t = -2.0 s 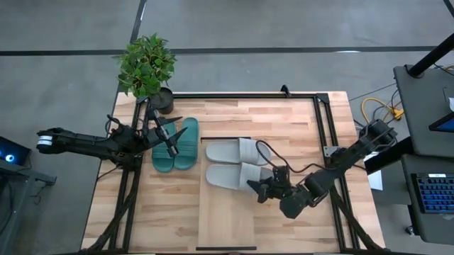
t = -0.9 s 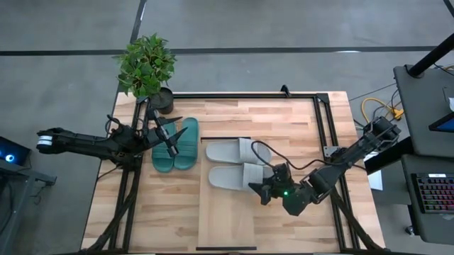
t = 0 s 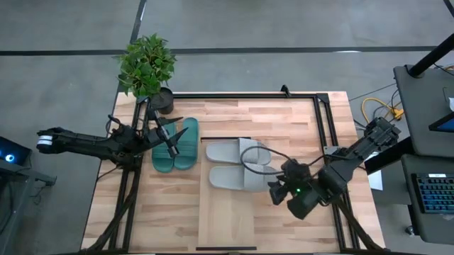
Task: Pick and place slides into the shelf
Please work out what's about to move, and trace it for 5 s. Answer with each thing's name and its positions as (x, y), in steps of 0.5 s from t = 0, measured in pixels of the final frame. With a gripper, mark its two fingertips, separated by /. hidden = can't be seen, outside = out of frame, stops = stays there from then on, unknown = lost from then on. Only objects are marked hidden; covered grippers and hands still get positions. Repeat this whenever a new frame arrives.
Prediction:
robot's left gripper: (183, 118)/(188, 127) (184, 119)/(188, 127) (184, 119)/(188, 127) (184, 119)/(188, 127) (184, 119)/(188, 128) (185, 121)/(189, 130) (187, 135)/(187, 146) (188, 135)/(187, 145) (190, 137)/(189, 147) stops
robot's right gripper: (269, 184)/(277, 178) (280, 192)/(283, 190) (274, 195)/(274, 195) (266, 190)/(266, 190) (265, 191)/(265, 191) (270, 193)/(270, 193) (276, 206)/(276, 206) (268, 254)/(268, 254) (250, 174)/(250, 174) (279, 138)/(279, 138) (277, 141)/(277, 141)

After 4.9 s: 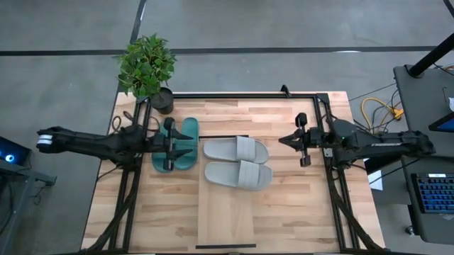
robot's left gripper: (194, 139)/(193, 149) (183, 134)/(184, 143) (178, 133)/(179, 141) (178, 135)/(179, 142) (170, 141)/(172, 149) (160, 146)/(162, 153) (161, 151)/(162, 158) (160, 153)/(161, 160) (159, 150)/(163, 157) (159, 150)/(162, 155) (161, 153)/(161, 153)

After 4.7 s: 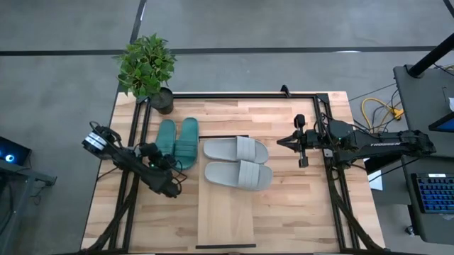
teal slide sandal: (162, 146) (164, 148) (165, 149) (169, 147) (171, 142) (180, 139) (192, 143) (206, 157) (214, 162) stops
robot's left gripper: (161, 152)/(161, 153) (160, 153)/(160, 153) (160, 151)/(160, 151) (160, 147)/(160, 147) (160, 141)/(160, 141) (162, 131)/(162, 131) (182, 138)/(182, 138) (192, 152)/(192, 152) (200, 157)/(200, 157) stops
robot's right gripper: (276, 143)/(276, 142) (276, 142)/(276, 142) (276, 142)/(276, 142) (276, 142)/(276, 142) (276, 142)/(276, 142) (276, 142)/(276, 142) (279, 143)/(279, 143) (279, 153)/(279, 144) (261, 153)/(260, 144) (248, 152)/(247, 143) (238, 157)/(237, 152)

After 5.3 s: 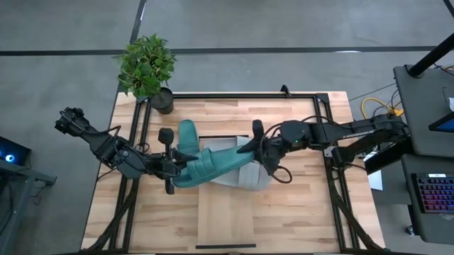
teal slide sandal: (212, 166) (213, 161) (219, 164) (230, 189) (231, 205) (232, 217) (234, 212) (234, 207) (232, 204) (229, 200) (225, 200)
robot's left gripper: (198, 158)/(198, 158) (193, 143)/(194, 153) (179, 123)/(184, 138) (176, 119)/(182, 134) (178, 122)/(184, 137) (180, 125)/(186, 140) (183, 128)/(188, 142) (185, 130)/(191, 144) stops
robot's right gripper: (238, 156)/(237, 154) (240, 154)/(239, 152) (247, 164)/(247, 162) (258, 192)/(258, 190) (252, 209)/(253, 206) (258, 217)/(258, 215) (260, 212)/(260, 211) (259, 205)/(258, 204) (257, 202)/(257, 201) (254, 198)/(254, 197) (251, 202)/(251, 200)

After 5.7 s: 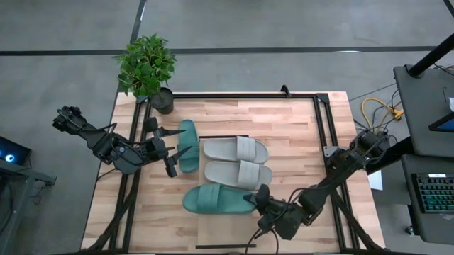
robot's left gripper: (185, 131)/(191, 145) (185, 131)/(191, 146) (185, 132)/(191, 146) (185, 132)/(191, 146) (187, 134)/(191, 148) (187, 134)/(192, 148) (187, 134)/(192, 148) (187, 135)/(192, 148) (187, 135)/(192, 148) (188, 138)/(192, 152) (190, 147)/(192, 162)
robot's right gripper: (244, 199)/(243, 197) (245, 199)/(243, 196) (247, 199)/(245, 196) (250, 202)/(247, 198) (252, 207)/(249, 202) (252, 207)/(247, 200) (259, 202)/(253, 195) (261, 212)/(254, 203) (263, 209)/(256, 200) (246, 210)/(240, 202) (234, 205)/(230, 198)

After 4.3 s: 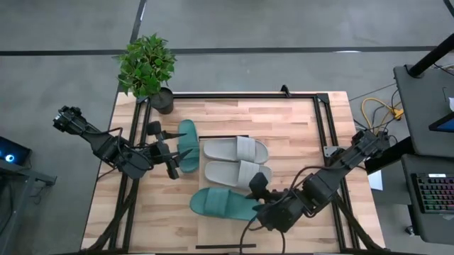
teal slide sandal: (226, 204) (226, 204) (226, 204) (226, 204) (226, 204) (225, 203) (222, 198) (220, 197) stops
robot's left gripper: (187, 135)/(192, 148) (190, 146)/(192, 161) stops
robot's right gripper: (253, 207)/(247, 198) (237, 205)/(232, 198) (231, 202)/(227, 195) (227, 197)/(223, 190) (225, 195)/(221, 188) (223, 192)/(223, 192) (219, 188)/(219, 188) (218, 189)/(217, 188) (216, 186)/(216, 186) (217, 187)/(215, 184) (220, 188)/(216, 182)

